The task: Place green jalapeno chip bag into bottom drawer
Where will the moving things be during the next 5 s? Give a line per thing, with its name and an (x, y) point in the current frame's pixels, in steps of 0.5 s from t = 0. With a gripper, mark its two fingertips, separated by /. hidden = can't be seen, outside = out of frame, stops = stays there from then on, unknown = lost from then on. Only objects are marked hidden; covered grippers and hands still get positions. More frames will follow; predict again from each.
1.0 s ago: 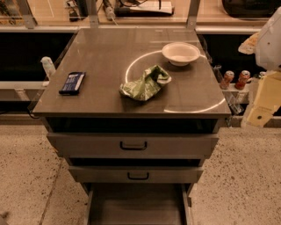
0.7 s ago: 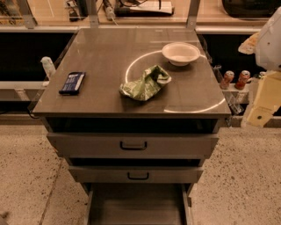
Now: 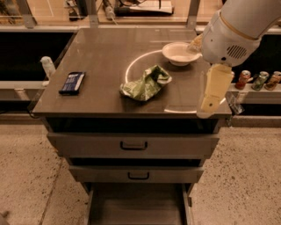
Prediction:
green jalapeno chip bag: (145, 84) (145, 84) (145, 84) (145, 84) (145, 84) (146, 85) (147, 87) (144, 95) (141, 117) (154, 151) (159, 168)
robot gripper: (203, 116)/(187, 50) (170, 113)/(152, 58) (148, 116)/(130, 66) (142, 112)/(124, 69) (136, 104)/(123, 78) (131, 96)/(125, 86) (129, 94)/(126, 88) (125, 99)/(122, 93) (122, 118)/(118, 110) (135, 147)/(132, 138) (142, 163)/(139, 153)

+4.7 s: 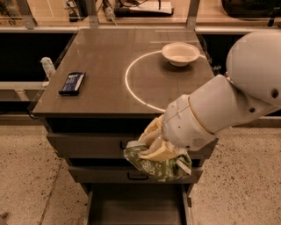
green jalapeno chip bag: (158, 162) (160, 171) (165, 187) (169, 197) (171, 194) (171, 192) (172, 186) (168, 189) (166, 195) (164, 203) (159, 213)
robot gripper: (140, 156)/(137, 147) (142, 166)/(140, 156) (150, 181)/(148, 173) (158, 192)/(156, 185) (160, 188)/(159, 181) (160, 186)/(159, 179) (161, 179)/(159, 173) (159, 182)/(158, 176) (158, 187)/(157, 182) (155, 195)/(154, 190) (149, 207)/(149, 202)

